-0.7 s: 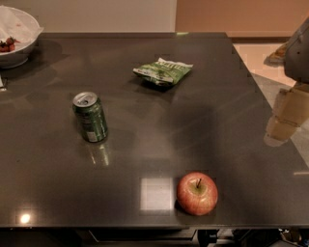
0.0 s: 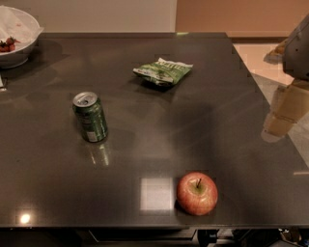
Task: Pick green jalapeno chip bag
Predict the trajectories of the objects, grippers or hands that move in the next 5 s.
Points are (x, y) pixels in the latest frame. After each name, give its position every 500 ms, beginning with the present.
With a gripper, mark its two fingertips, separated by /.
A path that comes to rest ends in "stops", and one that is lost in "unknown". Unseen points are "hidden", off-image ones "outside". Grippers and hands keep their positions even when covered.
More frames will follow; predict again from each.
green jalapeno chip bag: (163, 72) (163, 72) (163, 72) (163, 72) (163, 72) (163, 72) (163, 72) (163, 73) (163, 73) (164, 72) (167, 64)
robot gripper: (269, 137)/(267, 59) (247, 121)/(249, 54) (224, 105)/(230, 48) (200, 92)/(210, 44) (180, 89)/(192, 45) (166, 90)/(179, 48) (161, 92)/(174, 52) (159, 91)/(170, 57) (163, 82)/(169, 63) (167, 73)/(170, 64) (172, 63)/(175, 53)

